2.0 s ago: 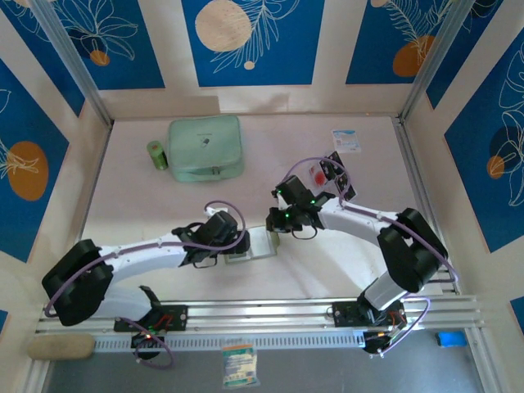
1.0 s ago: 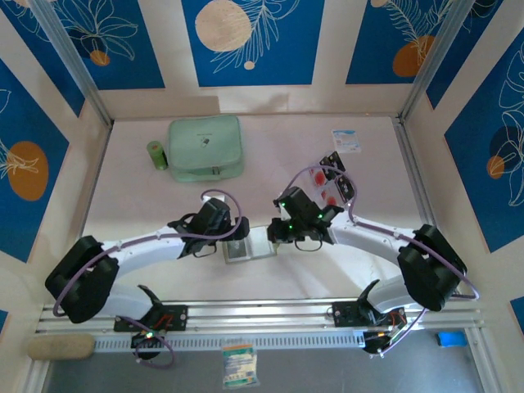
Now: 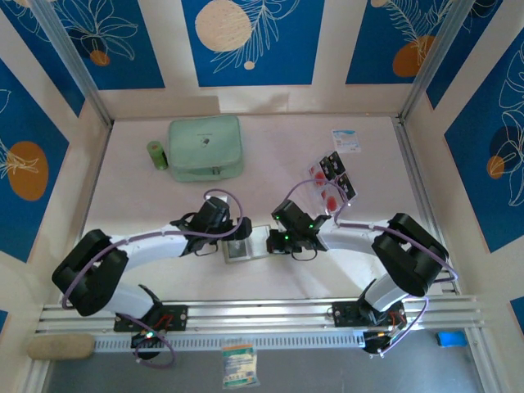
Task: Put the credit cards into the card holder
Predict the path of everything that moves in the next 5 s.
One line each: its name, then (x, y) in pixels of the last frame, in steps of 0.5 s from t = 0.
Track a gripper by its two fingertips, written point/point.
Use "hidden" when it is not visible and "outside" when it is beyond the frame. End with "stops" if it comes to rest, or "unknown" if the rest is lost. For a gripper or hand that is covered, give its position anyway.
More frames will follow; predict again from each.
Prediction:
olive green card holder: (250, 244) (250, 244) (251, 243) (255, 244) (260, 247) (264, 249) stops
robot's left gripper: (220, 228)/(246, 226) (220, 230)/(246, 228) (226, 229)/(250, 227) (237, 221)/(258, 217) (248, 219)/(267, 214) (253, 224)/(273, 219) (264, 232)/(284, 227) (266, 229)/(286, 225) (265, 230)/(286, 225) (258, 221)/(280, 217) (240, 221)/(265, 220)
robot's right gripper: (271, 247)/(271, 247) (271, 247)/(271, 247) (271, 247)/(271, 247) (271, 247)/(271, 247) (274, 243)/(274, 243) (293, 230)/(293, 230) (295, 234)/(295, 234) (282, 245)/(282, 246) (277, 254)/(278, 254) stops

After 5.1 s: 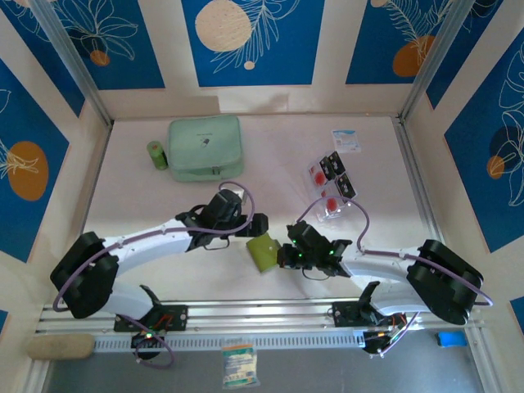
robot's left gripper: (239, 223)/(264, 224) (235, 236)/(262, 240) (232, 241)/(259, 247) stops
robot's right gripper: (280, 257)/(280, 257) (280, 257)/(280, 257) (280, 257)/(280, 257) (289, 227)/(293, 228) (281, 235)/(287, 235) (277, 241)/(283, 240) (281, 238)/(282, 238) (281, 238)/(284, 237) (282, 238)/(282, 237) (277, 240)/(277, 240) (271, 244)/(271, 244)

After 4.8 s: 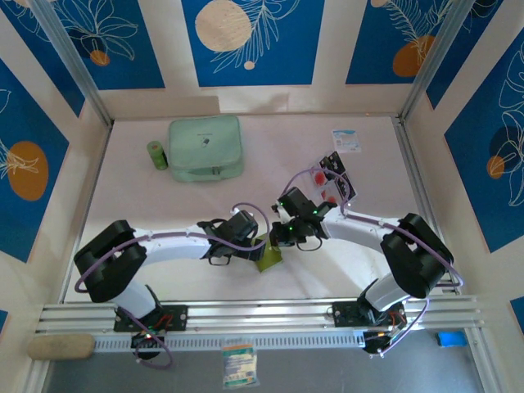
robot's left gripper: (231, 242)/(258, 249) (231, 242)/(258, 249) (230, 242)/(257, 249) (231, 242)/(258, 249) (231, 242)/(258, 249) (231, 242)/(258, 249) (230, 237)/(257, 244) (211, 209)/(241, 212) (173, 190)/(204, 188) (145, 178)/(177, 174) (138, 178)/(170, 173)
robot's right gripper: (273, 242)/(273, 242) (270, 245)/(270, 245) (269, 246)/(270, 246) (270, 246)/(270, 246) (270, 246)/(271, 246) (274, 246)/(276, 246) (287, 235)/(292, 236) (311, 214)/(333, 225) (372, 184)/(391, 207) (379, 190)/(399, 212) (348, 182)/(371, 199)

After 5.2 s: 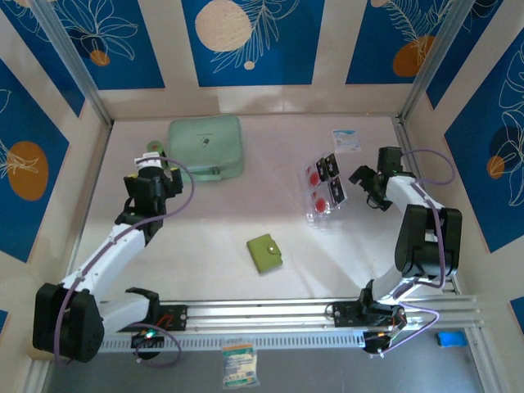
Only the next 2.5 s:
robot's left gripper: (137, 176)/(169, 171) (140, 184)/(171, 181) (146, 187)/(175, 185) (153, 190)/(181, 190) (153, 185)/(182, 186) (153, 185)/(182, 186)
robot's right gripper: (358, 182)/(379, 200) (378, 167)/(401, 185) (358, 169)/(385, 178) (352, 173)/(380, 180) (358, 176)/(385, 185) (340, 184)/(367, 187)

